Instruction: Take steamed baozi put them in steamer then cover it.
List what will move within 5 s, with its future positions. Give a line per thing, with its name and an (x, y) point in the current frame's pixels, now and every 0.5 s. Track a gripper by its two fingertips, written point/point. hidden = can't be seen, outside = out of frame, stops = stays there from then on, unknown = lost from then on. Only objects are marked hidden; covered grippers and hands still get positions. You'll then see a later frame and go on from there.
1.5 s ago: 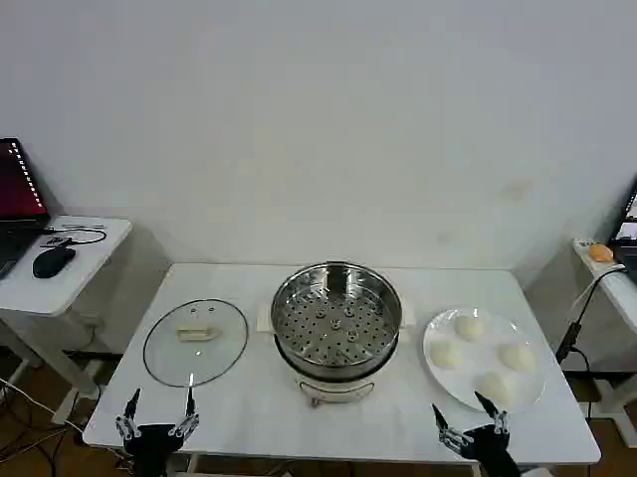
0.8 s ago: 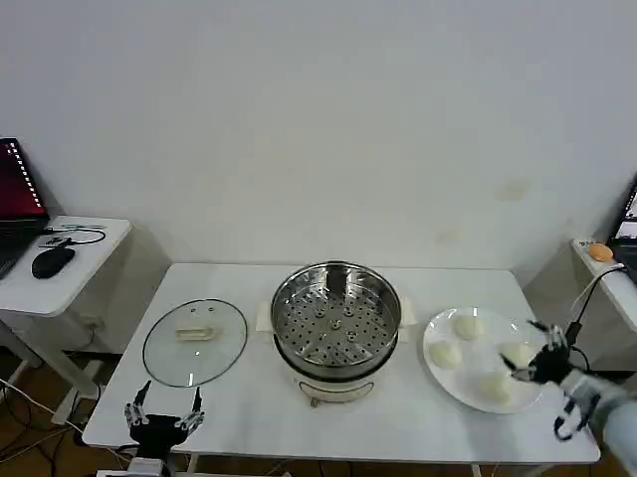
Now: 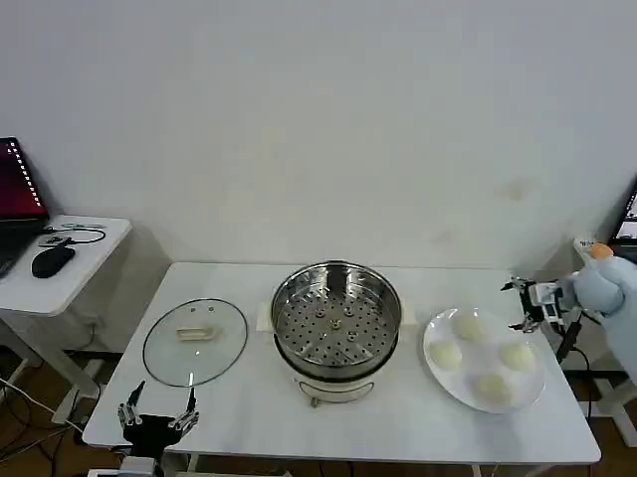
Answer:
white baozi: (469, 326) (469, 326) (470, 326) (469, 321) (461, 297) (453, 273) (434, 257) (370, 268) (333, 280) (326, 287) (327, 289)
robot's left gripper: (151, 376)/(194, 381) (145, 376)/(188, 381) (144, 377)/(188, 382) (145, 377)/(189, 382) (145, 379)/(189, 384) (149, 377)/(192, 383) (143, 381)/(187, 386) (131, 383)/(177, 387) stops
robot's right gripper: (501, 334)/(493, 304) (483, 340)/(473, 312) (476, 343)/(465, 316) (474, 340)/(467, 320) (472, 334)/(466, 318) (478, 293)/(472, 276) (418, 261)/(407, 243) (360, 276)/(344, 265) (337, 290)/(319, 285) (336, 293)/(317, 290) (343, 286)/(314, 282)

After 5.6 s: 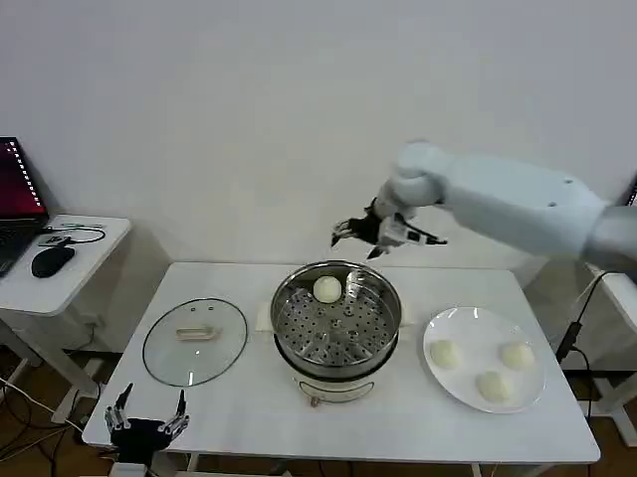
white baozi: (445, 354) (445, 354) (445, 354) (445, 354) (445, 354) (444, 352) (429, 340) (393, 317) (357, 293) (334, 291) (320, 303)
robot's left gripper: (140, 377)/(185, 383) (149, 368)/(193, 375) (153, 369)/(196, 377) (149, 370)/(192, 377) (147, 373)/(190, 379) (146, 371)/(190, 378) (148, 371)/(191, 377) (149, 366)/(191, 373) (146, 365)/(188, 372) (141, 362)/(185, 368) (139, 360)/(183, 366)
robot's right gripper: (386, 255)/(357, 241) (481, 292)/(458, 266) (490, 347)/(473, 316) (473, 365)/(458, 334) (452, 367)/(440, 338) (446, 364)/(439, 345) (456, 348)/(449, 328) (431, 289)/(425, 268) (356, 290)/(349, 268) (320, 312)/(315, 291) (306, 323)/(301, 302)

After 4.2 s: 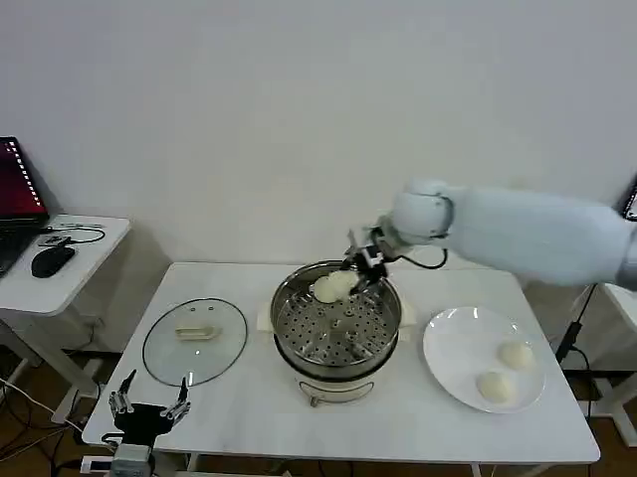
white baozi: (342, 283) (328, 296) (314, 308) (303, 318) stops
robot's left gripper: (142, 364)/(186, 371) (139, 361)/(183, 367) (139, 361)/(183, 367) (141, 359)/(185, 365) (150, 358)/(193, 365) (159, 363)/(200, 372) (162, 370)/(202, 379) (160, 375)/(200, 385) stops
robot's right gripper: (338, 303)/(330, 281) (312, 315)/(307, 294) (304, 326)/(298, 304) (306, 324)/(298, 293) (372, 303)/(360, 270) (470, 327)/(453, 295) (516, 374)/(498, 341) (511, 396)/(495, 362) (502, 400)/(489, 367) (499, 401)/(491, 376) (498, 393)/(491, 370)

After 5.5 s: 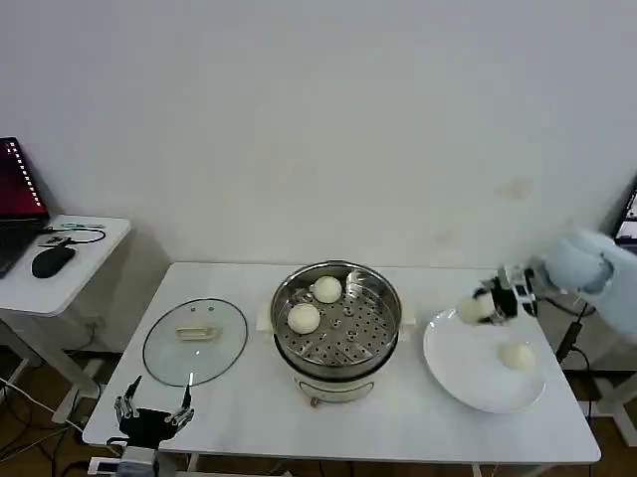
white baozi: (475, 309) (411, 314) (346, 318) (334, 337) (337, 348) stops
robot's left gripper: (148, 371)/(190, 378) (142, 371)/(185, 378) (133, 373)/(177, 378) (132, 372)/(177, 377) (133, 372)/(177, 377) (135, 367)/(179, 373) (147, 356)/(190, 363) (153, 356)/(195, 364) (153, 360)/(195, 368) stops
robot's right gripper: (467, 311)/(462, 287) (386, 283)/(374, 261) (345, 328)/(322, 311) (349, 351)/(323, 340) (357, 358)/(323, 346) (363, 318)/(332, 301) (444, 285)/(422, 258) (514, 324)/(498, 293) (533, 358)/(520, 327) (531, 370)/(521, 339) (522, 371)/(516, 347)

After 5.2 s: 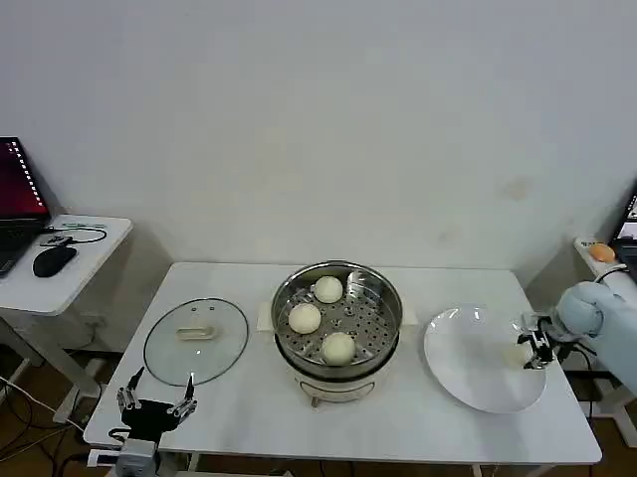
white baozi: (518, 355) (509, 324) (449, 265) (392, 282) (367, 296) (362, 307) stops
robot's left gripper: (151, 362)/(193, 370) (152, 358)/(194, 366) (151, 355)/(193, 363) (149, 355)/(191, 362) (145, 353)/(187, 361) (144, 354)/(186, 361) (143, 353)/(186, 360) (145, 351)/(187, 358) (149, 352)/(191, 359) (155, 337)/(192, 351) (193, 327)/(210, 348)
robot's right gripper: (521, 369)/(516, 347) (508, 335)/(504, 313) (444, 280)/(440, 256) (377, 298)/(373, 273) (370, 312)/(367, 288) (365, 320)/(363, 298) (365, 322)/(363, 290) (353, 309)/(355, 275) (344, 264)/(363, 232) (445, 263)/(484, 250) (550, 326)/(599, 325)

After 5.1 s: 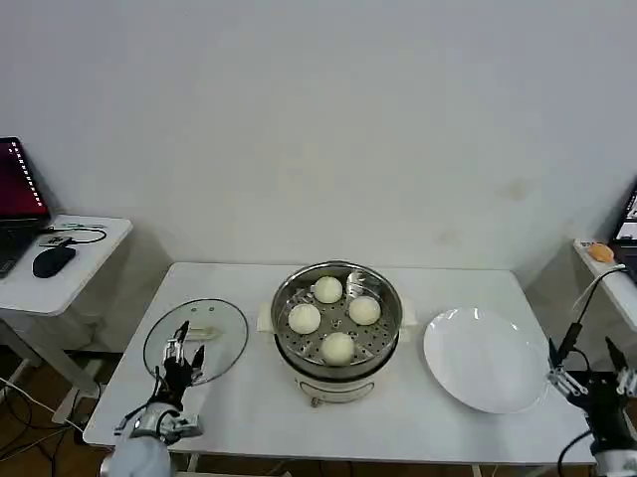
glass lid with cream handle: (195, 342) (195, 342) (195, 342) (193, 341) (185, 338) (177, 317) (182, 290) (240, 290) (299, 290) (323, 300) (335, 310)
robot's left gripper: (195, 324)/(210, 345) (190, 312)/(198, 333) (187, 302)/(194, 323) (193, 312)/(193, 312) (191, 314)/(191, 314) (166, 299)/(166, 299) (174, 258)/(174, 258) (256, 249)/(256, 249) (304, 254)/(304, 254) (327, 271)/(327, 271) (338, 276)/(338, 276)
robot's right gripper: (557, 334)/(607, 333) (569, 352)/(621, 354) (565, 362)/(617, 364) (560, 365)/(610, 368) (551, 363)/(601, 364) (534, 361)/(582, 360) (522, 365)/(568, 362) (510, 369)/(554, 366) (495, 371)/(536, 367) (484, 374)/(524, 369) (480, 375)/(520, 370)

